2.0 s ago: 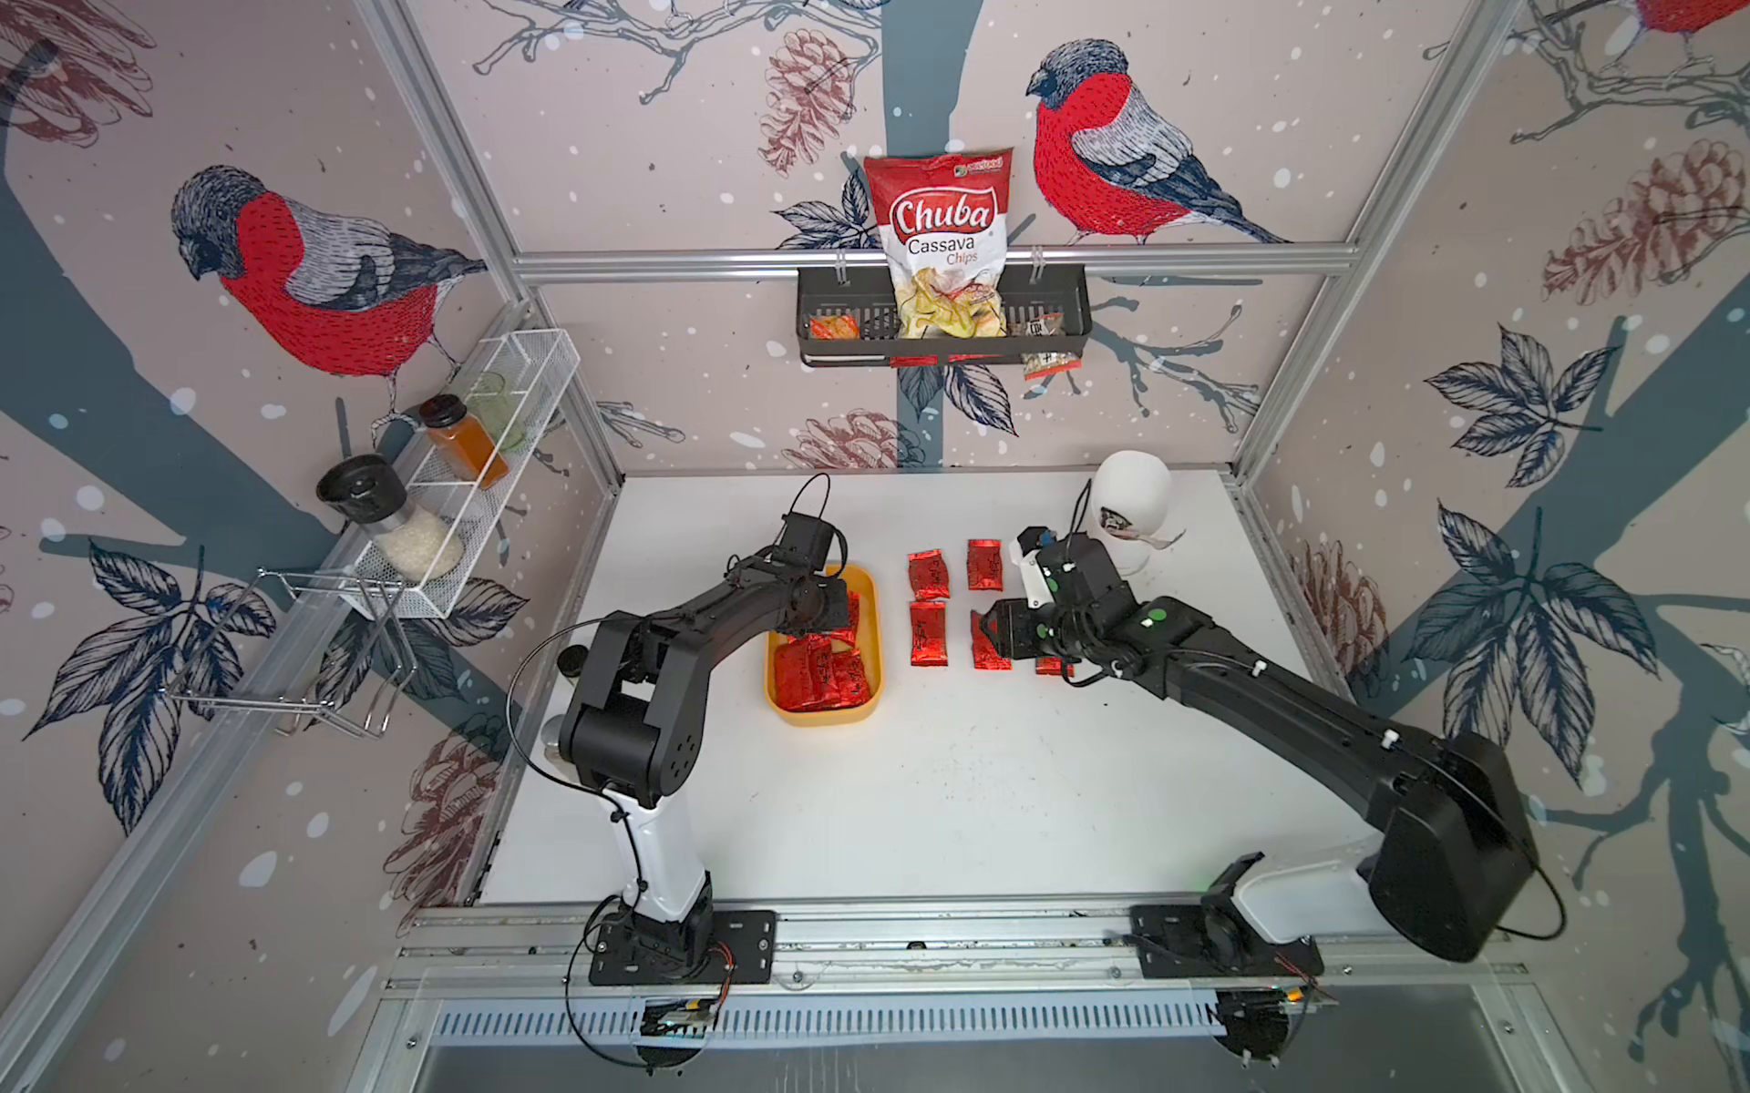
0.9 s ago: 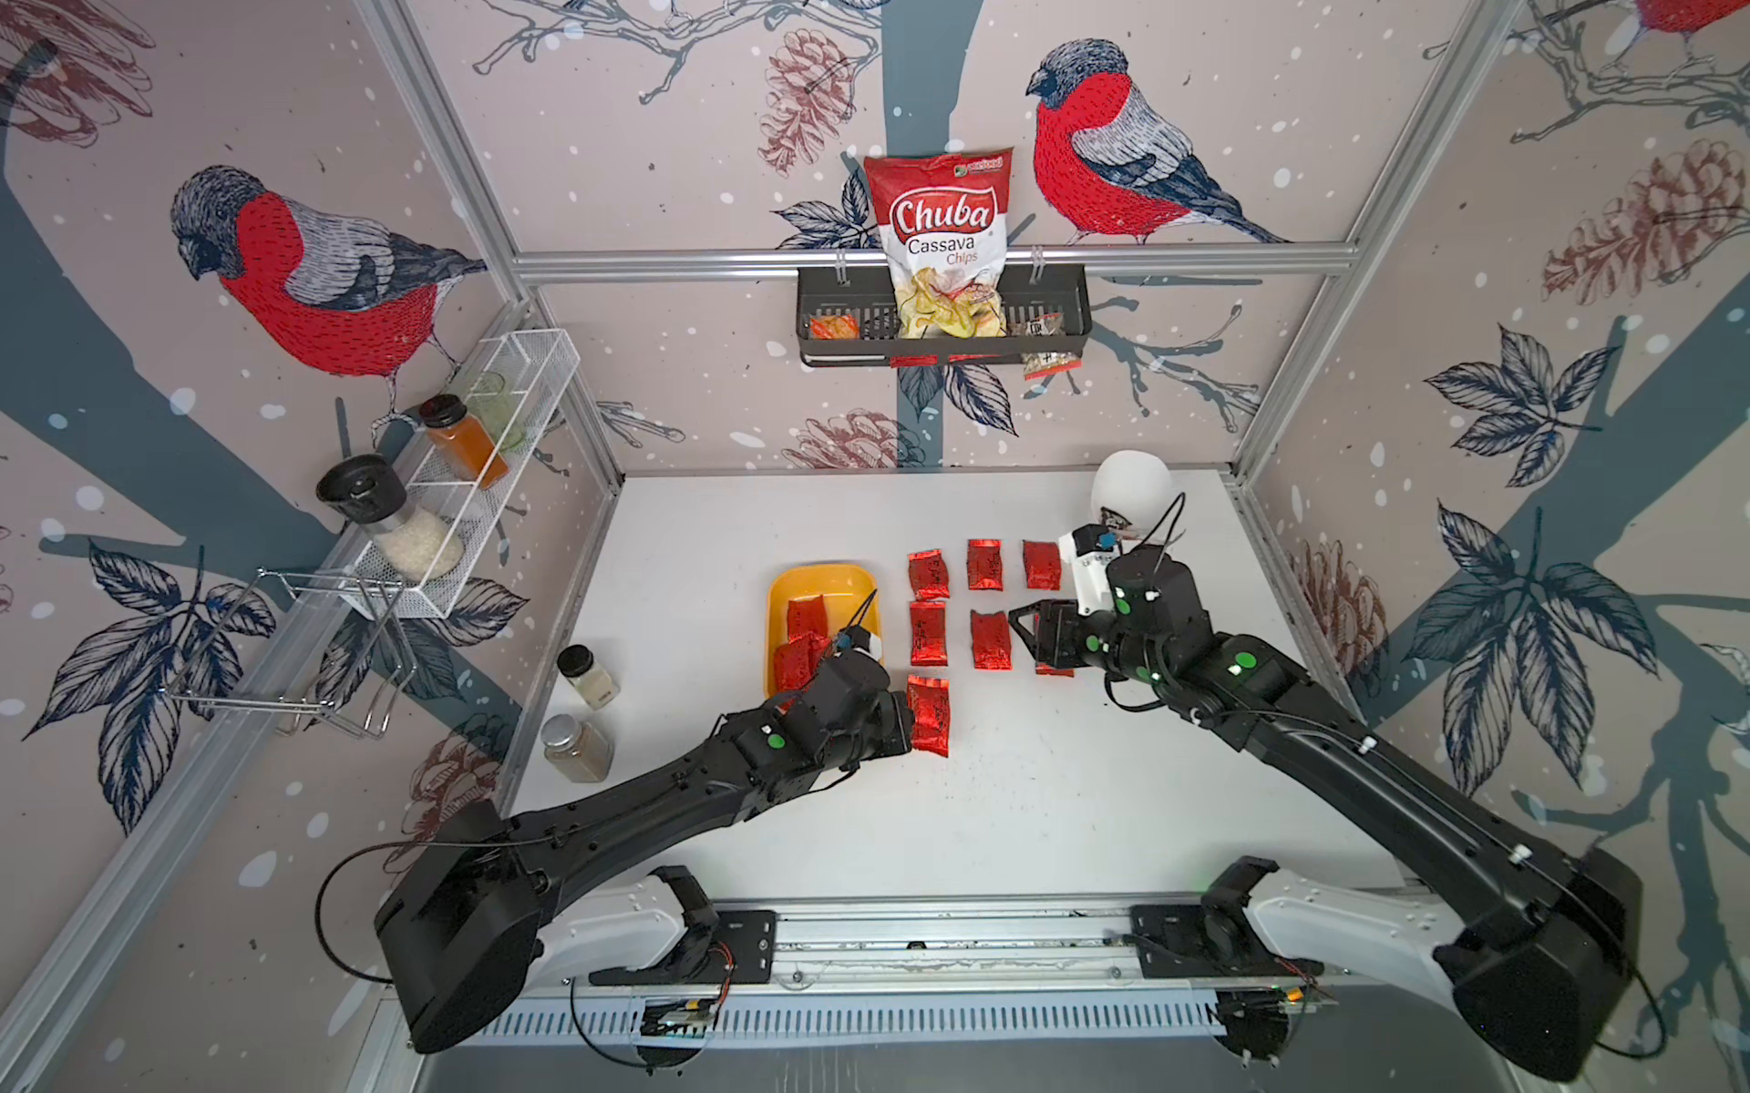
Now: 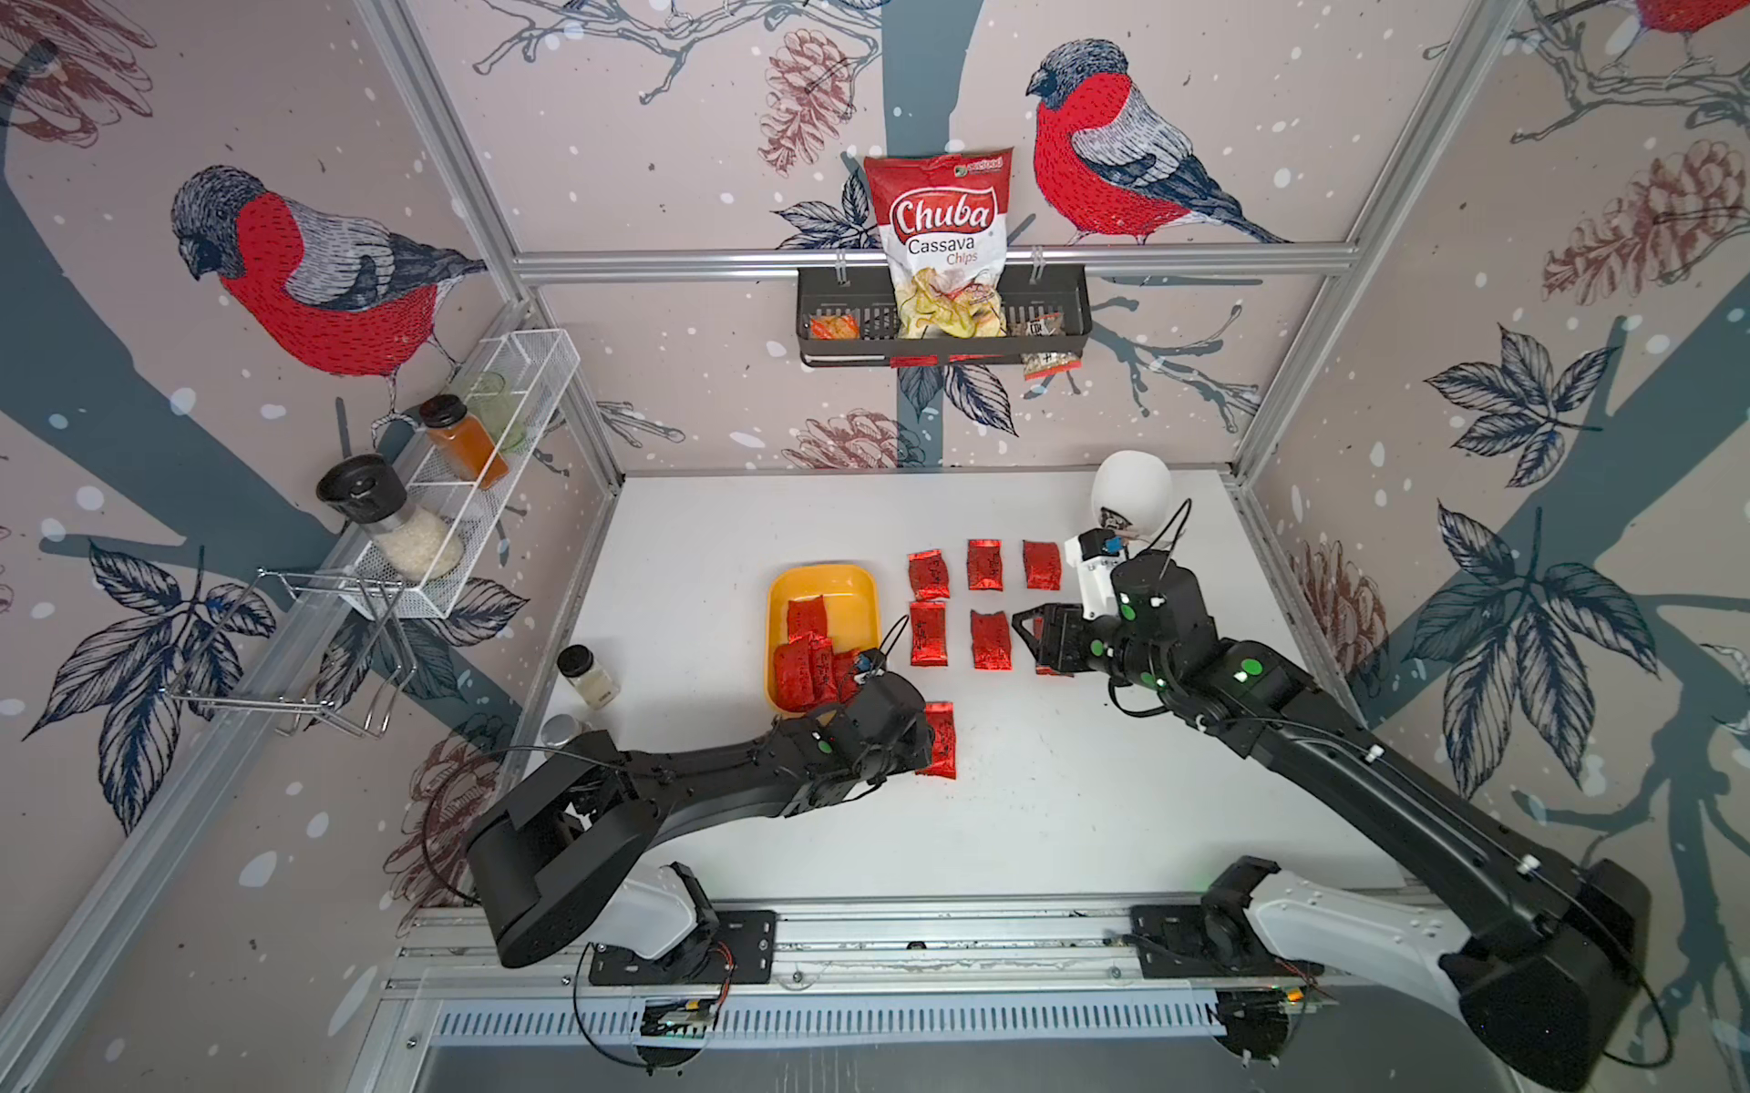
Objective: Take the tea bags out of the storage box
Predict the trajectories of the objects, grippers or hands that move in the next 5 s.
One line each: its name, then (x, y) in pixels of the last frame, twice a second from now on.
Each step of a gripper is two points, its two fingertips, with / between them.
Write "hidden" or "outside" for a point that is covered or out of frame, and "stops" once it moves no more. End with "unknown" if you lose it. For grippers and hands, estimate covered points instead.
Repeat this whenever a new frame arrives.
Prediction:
red tea bag: (812, 664) hidden (812, 664) (812, 664) (806, 664) (808, 642) (919, 656) (993, 720) (1003, 735) stops
robot's left gripper: (910, 739)/(932, 734) (862, 655)/(889, 649) (737, 644)/(759, 630) (733, 654)/(755, 640) (736, 654)/(758, 641) (736, 646)/(757, 633) (799, 650)/(821, 642) (817, 664)/(840, 656) (811, 656)/(836, 647) (759, 624)/(784, 612) (738, 647)/(760, 632)
robot's right gripper: (1015, 620)/(1046, 619) (971, 612)/(1001, 612) (818, 632)/(841, 630) (797, 650)/(817, 648) (793, 663)/(801, 662) (808, 644)/(810, 644) (934, 631)/(935, 632) (1006, 710)/(1008, 710) (1012, 719)/(1030, 724) (932, 640)/(957, 640) (827, 636)/(849, 634)

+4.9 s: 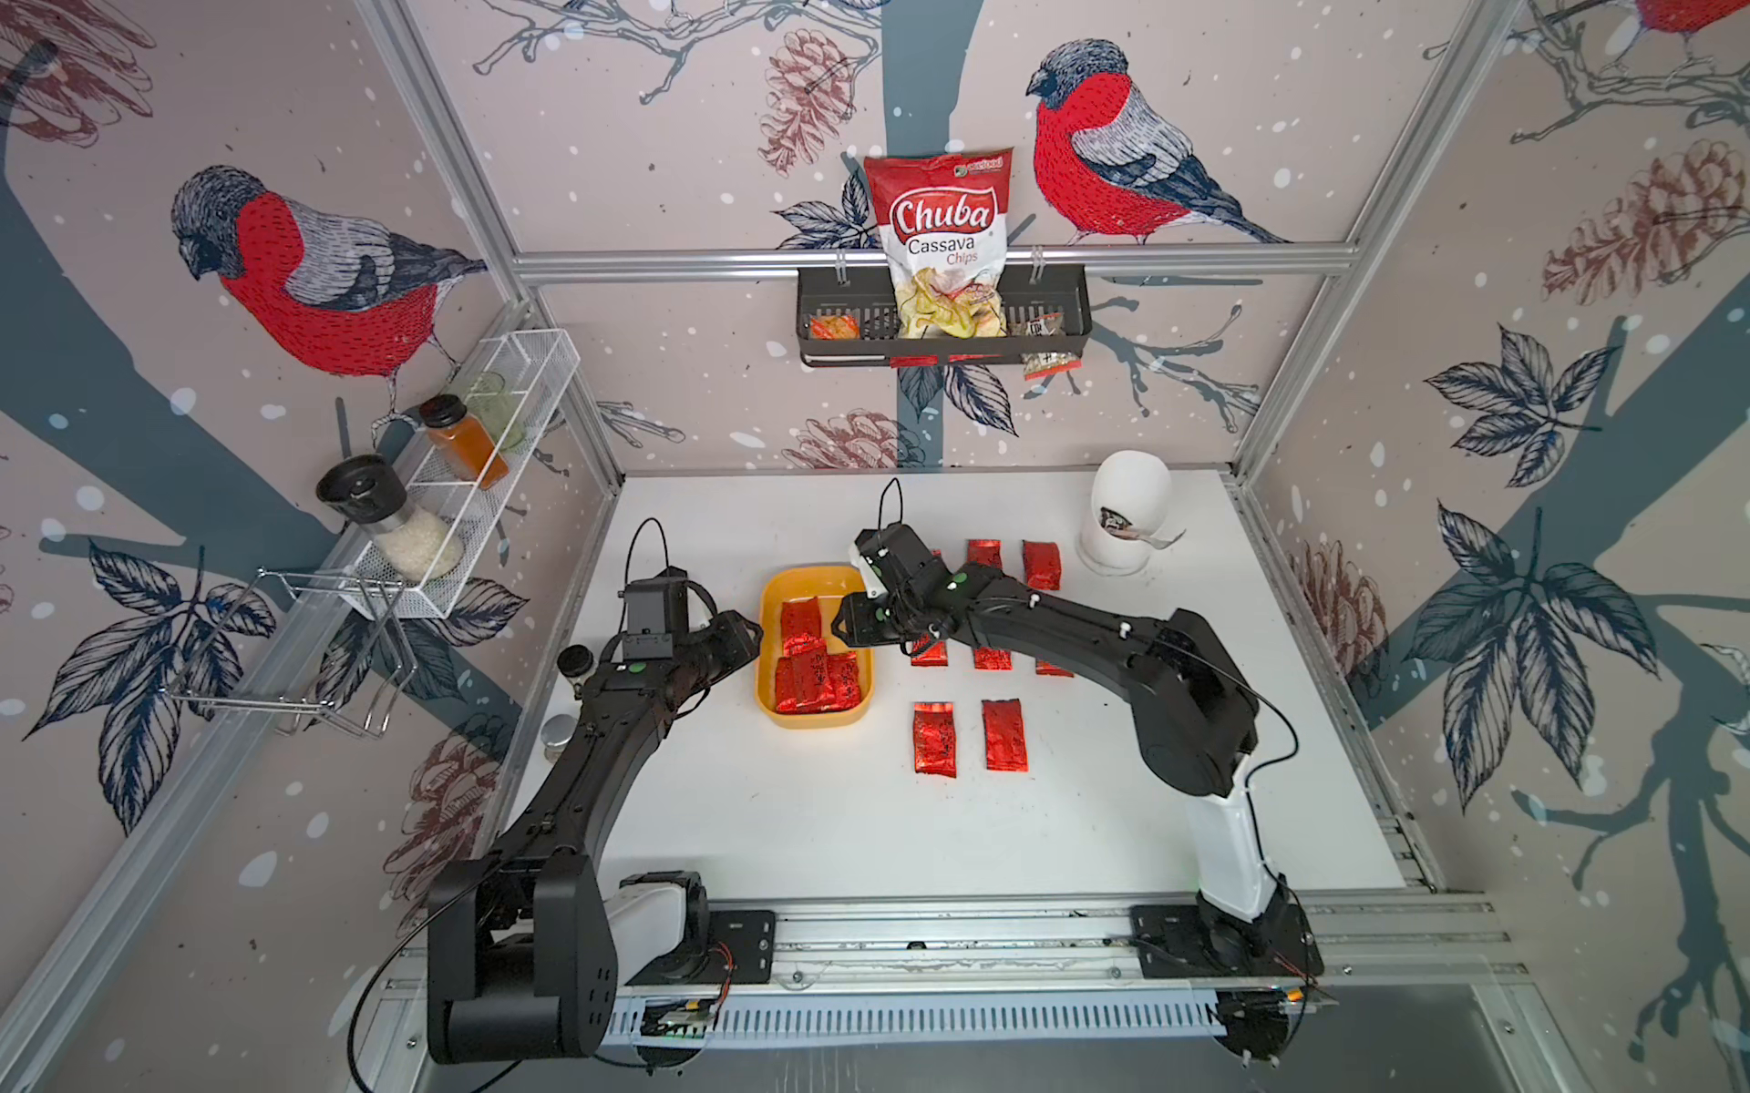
yellow storage box: (815, 645) (817, 645) (818, 645) (818, 645) (818, 645) (818, 645) (818, 645) (818, 645) (815, 645) (760, 645) (755, 645)
red tea bag: (809, 675) (809, 675) (809, 671) (866, 639) (1007, 679) (1061, 720) stops
red tea bag: (839, 680) (842, 680) (842, 680) (842, 680) (842, 680) (842, 680) (842, 680) (842, 680) (839, 680) (785, 680) (779, 680)
red tea bag: (793, 683) (795, 685) (796, 686) (796, 686) (796, 686) (796, 686) (796, 686) (796, 686) (793, 686) (741, 686) hidden
red tea bag: (801, 626) (801, 626) (801, 626) (801, 626) hidden hidden hidden (801, 626) (798, 626) (749, 626) hidden
robot's left gripper: (738, 645)/(760, 630) (741, 652)/(763, 637) (742, 650)/(764, 636) (788, 645)/(810, 635) (831, 640)/(854, 633) (833, 629)/(856, 621) (795, 621)/(820, 611) (769, 630)/(793, 620) (761, 641)/(787, 631) (764, 653)/(790, 642) (749, 680)/(773, 668)
robot's right gripper: (832, 629)/(854, 627) (813, 664)/(831, 662) (819, 669)/(822, 668) (862, 622)/(863, 622) (1027, 673)/(1029, 673) (1075, 718)/(1077, 718) (1078, 704)/(1103, 712) (962, 638)/(986, 641) (872, 644)/(895, 646) (820, 637)/(841, 643) (858, 635)/(882, 640)

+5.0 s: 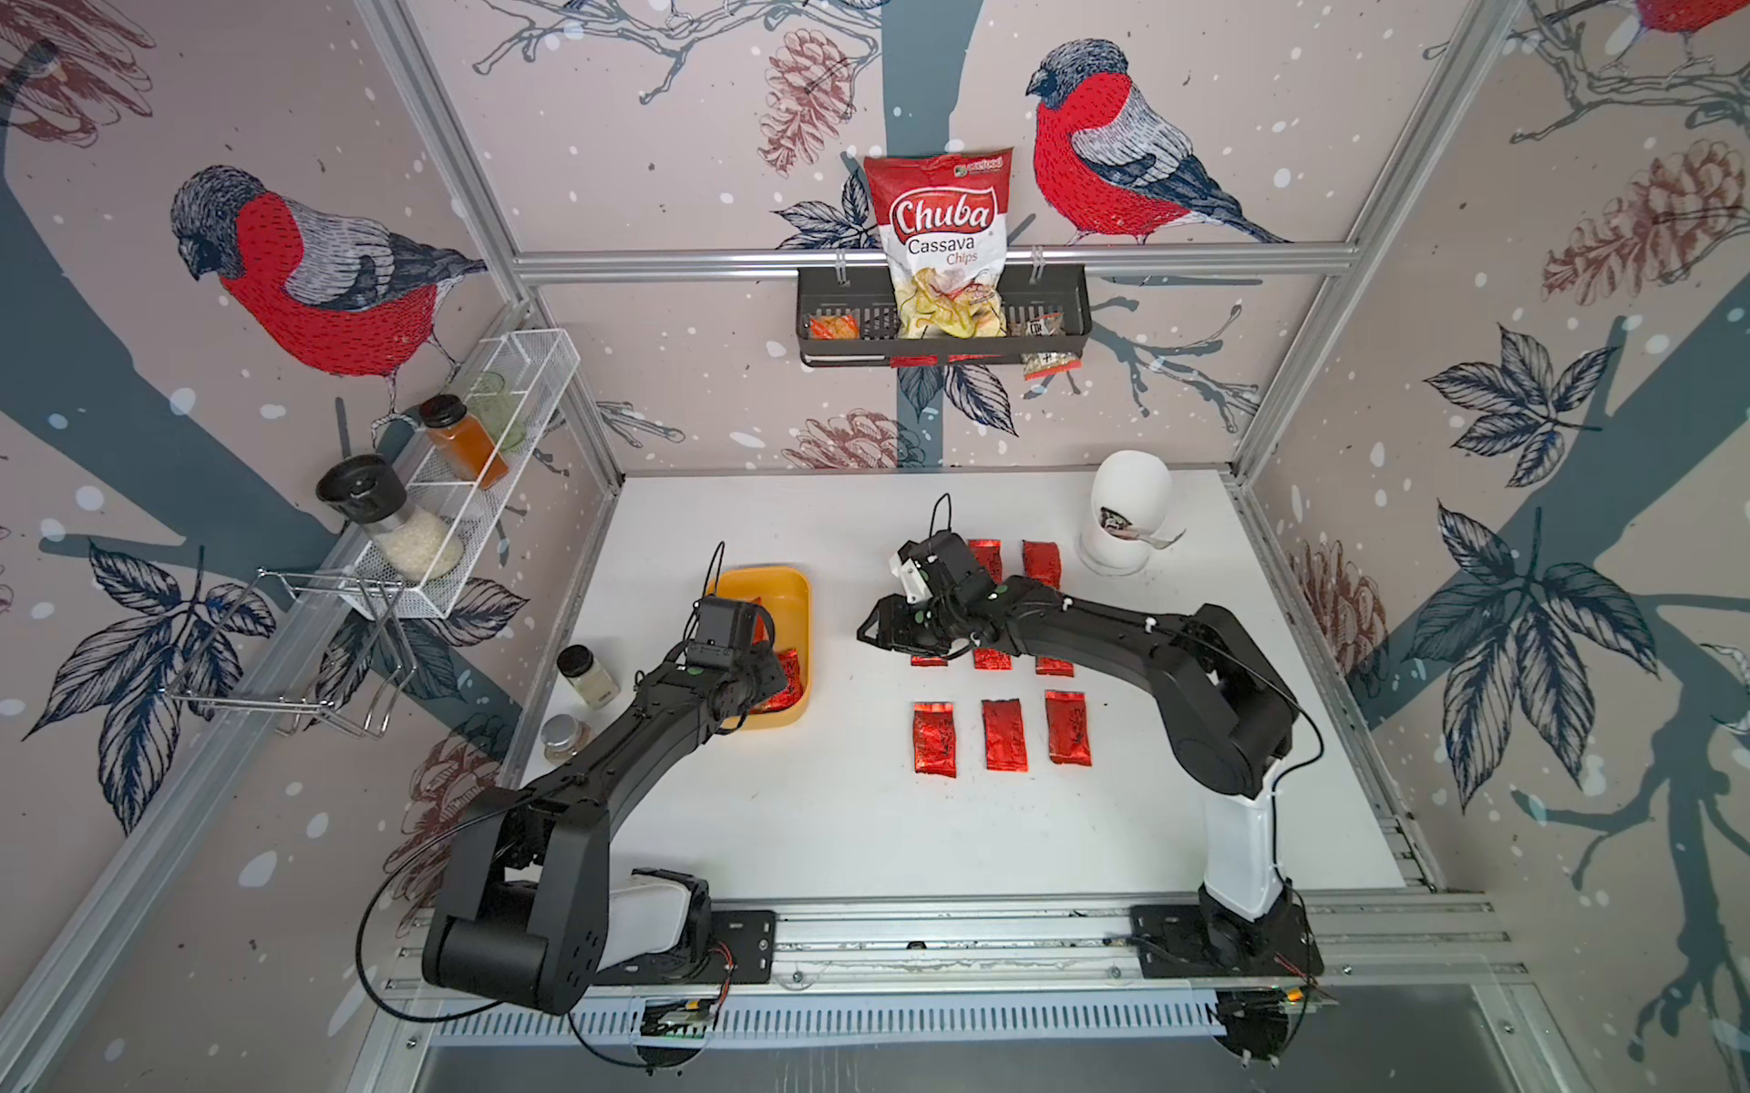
red tea bag: (779, 680) (779, 680) (780, 667) (789, 601) (856, 565) (878, 564) (878, 574) hidden hidden (878, 574) (878, 574)
robot's left gripper: (749, 680)/(773, 668) (761, 682)/(776, 674) (766, 658)/(766, 658) (777, 588)/(778, 588) (850, 550)/(851, 549) (866, 554)/(867, 554) (861, 568)/(875, 560) (839, 511)/(862, 499) (688, 581)/(711, 561) (691, 624)/(712, 604) (688, 669)/(711, 649)
robot's right gripper: (858, 635)/(882, 640) (870, 633)/(895, 634) (872, 632)/(897, 633) (910, 588)/(934, 591) (976, 574)/(1000, 580) (988, 582)/(1013, 588) (991, 586)/(1016, 592) (938, 592)/(965, 595) (783, 592)/(805, 592) (755, 610)/(777, 612) (750, 618)/(771, 620)

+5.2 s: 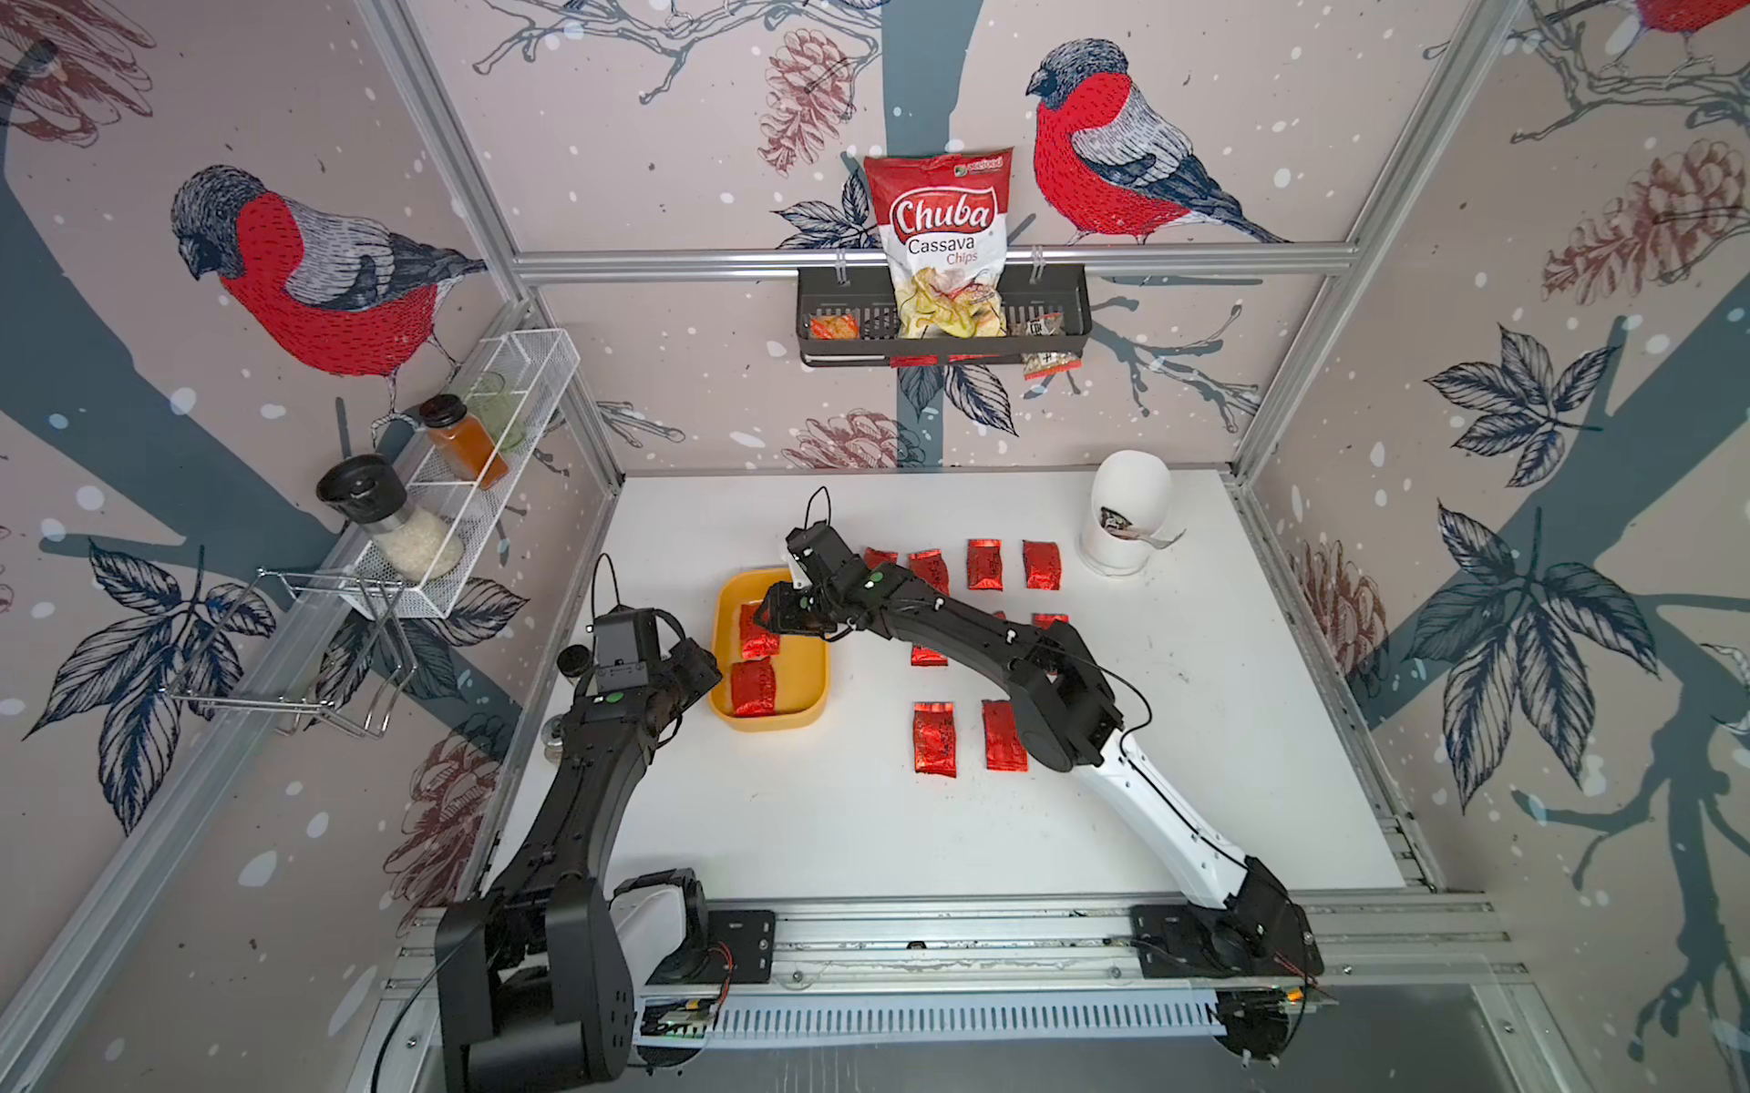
yellow storage box: (771, 648) (774, 650) (777, 665) (787, 676) (782, 673) (770, 675) (777, 678) (779, 678) stops
red tea bag: (752, 689) (757, 692) (768, 708) (776, 720) (769, 716) (761, 716) (779, 719) (779, 719) (780, 721) (787, 720) (807, 701)
robot's left gripper: (690, 678)/(714, 658) (717, 688)/(721, 684) (736, 715)/(740, 712) (728, 734)/(747, 719) (719, 695)/(739, 680) (721, 702)/(741, 687) (717, 706)/(739, 689) (710, 727)/(733, 709) (711, 727)/(732, 709) (715, 730)/(736, 713) (716, 714)/(737, 696)
robot's right gripper: (753, 619)/(774, 621) (759, 616)/(782, 615) (757, 636)/(780, 632) (767, 650)/(793, 645) (771, 645)/(784, 643) (774, 652)/(776, 651) (774, 636)/(775, 636) (759, 668)/(786, 660) (775, 701)/(801, 689) (785, 705)/(793, 702) (798, 679)/(799, 678)

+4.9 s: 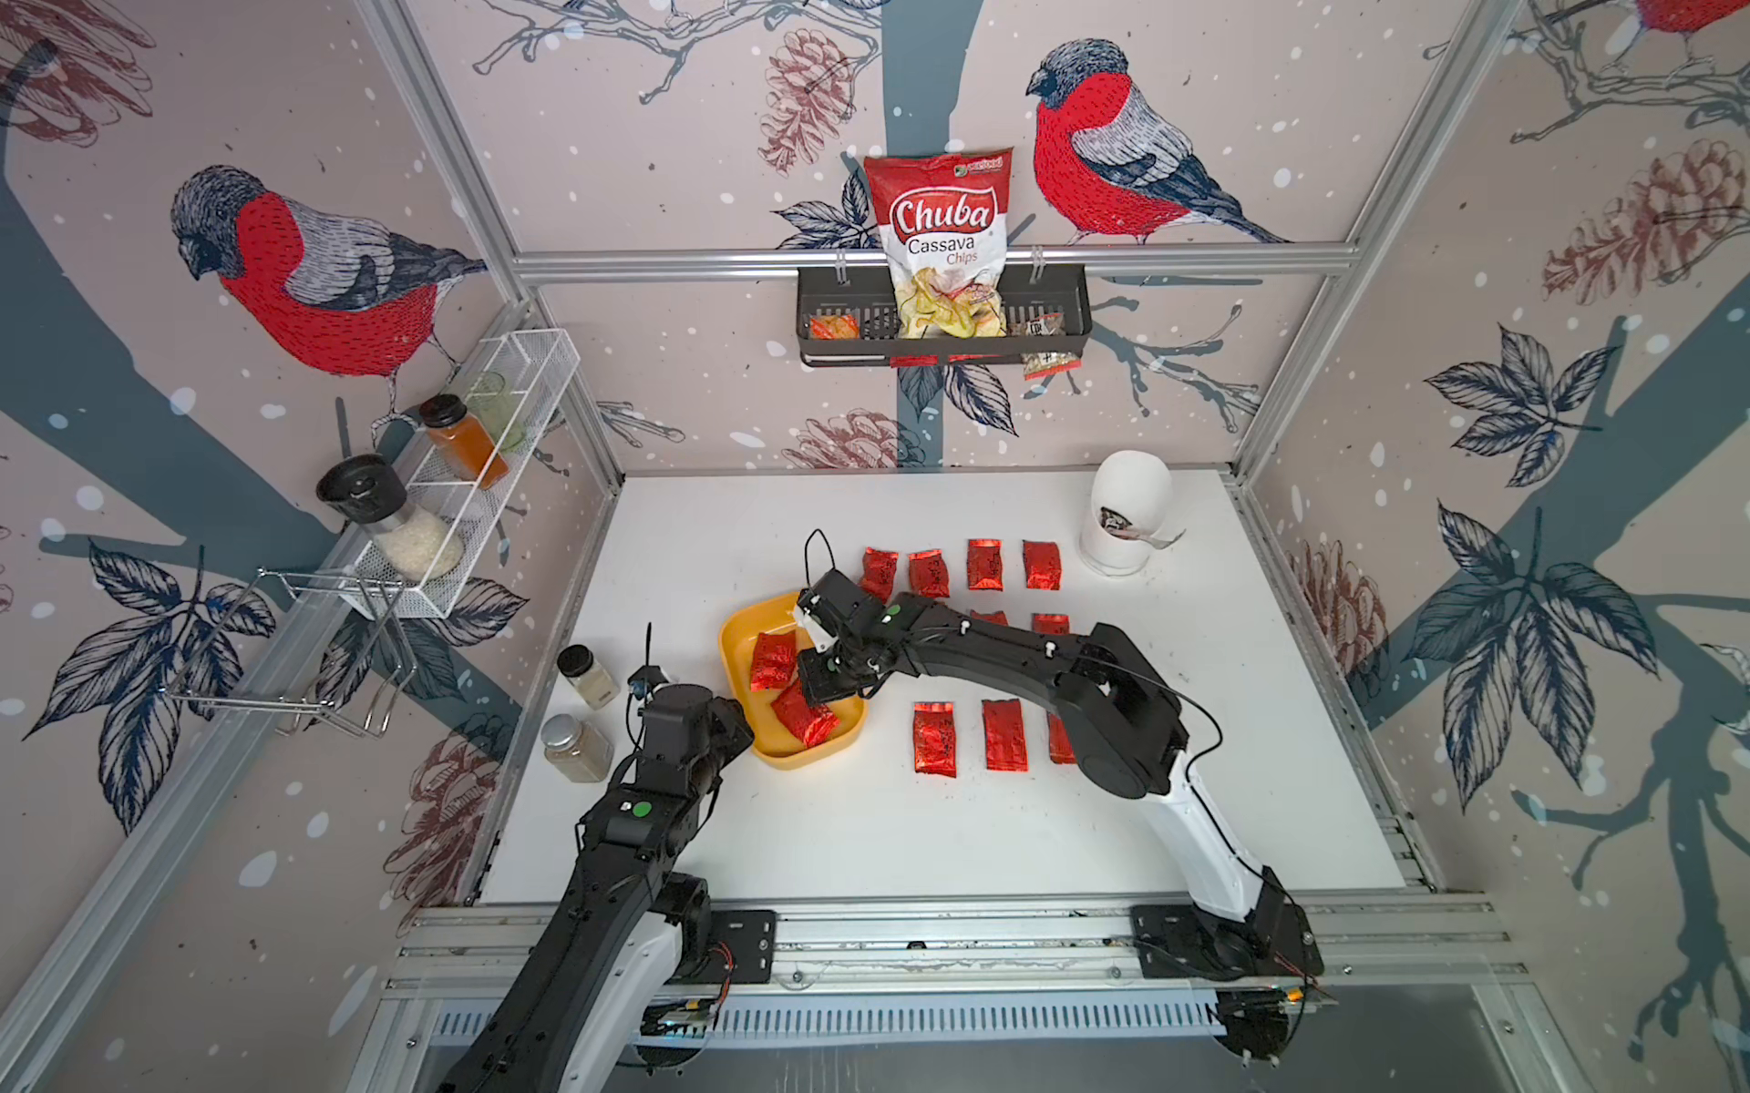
red tea bag: (804, 713) (818, 653) (875, 628) (880, 634) (879, 642) stops
red tea bag: (774, 659) (774, 659) (774, 659) (774, 659) (774, 659) (774, 659) (774, 659) (767, 659) (760, 656) (767, 638) (863, 630)
robot's left gripper: (716, 722)/(737, 705) (713, 689)/(734, 672) (717, 678)/(738, 662) (718, 679)/(740, 662) (721, 681)/(742, 664) (706, 662)/(734, 640) (683, 654)/(706, 630) (707, 683)/(726, 664) (718, 696)/(734, 679) (706, 670)/(722, 654) (714, 652)/(733, 637)
robot's right gripper: (802, 694)/(804, 693) (822, 632)/(824, 632) (887, 609)/(888, 609) (891, 617)/(893, 618) (880, 624)/(894, 633) (842, 578)/(866, 584) (766, 627)/(795, 625) (769, 655)/(798, 653) (768, 655)/(777, 656) (776, 640)/(778, 640) (865, 603)/(867, 603)

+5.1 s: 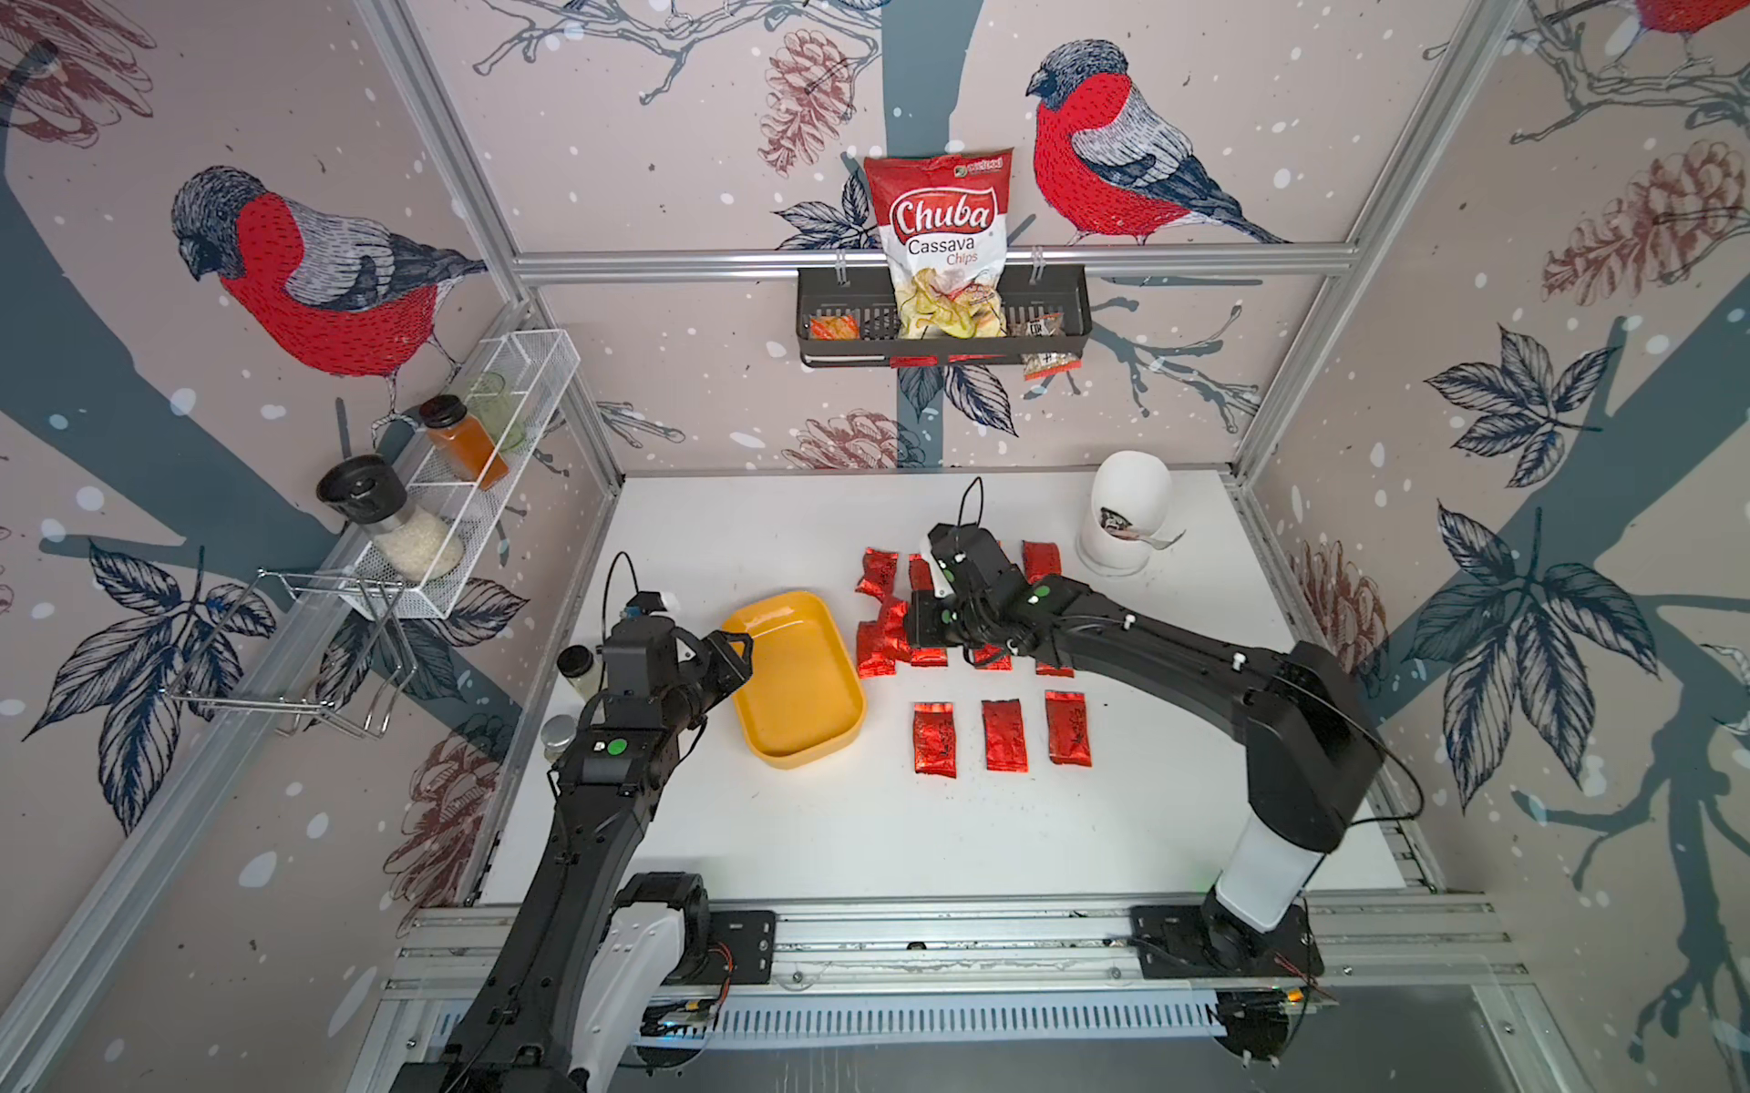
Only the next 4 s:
red tea bag: (894, 628) (878, 689) (872, 733) (875, 749) stops
robot's left gripper: (730, 652)/(749, 638) (730, 647)/(748, 632) (726, 652)/(746, 637) (721, 636)/(746, 616) (668, 536)/(727, 503) (657, 592)/(723, 573) (637, 649)/(703, 632) (668, 623)/(731, 613) (662, 624)/(726, 611)
robot's right gripper: (904, 622)/(906, 622) (902, 706)/(904, 705) (869, 724)/(871, 724) (877, 737)/(906, 732) (930, 613)/(993, 609) (1090, 540)/(1163, 548) (1197, 630)/(1267, 659) (1181, 605)/(1249, 629) (1184, 602)/(1253, 627)

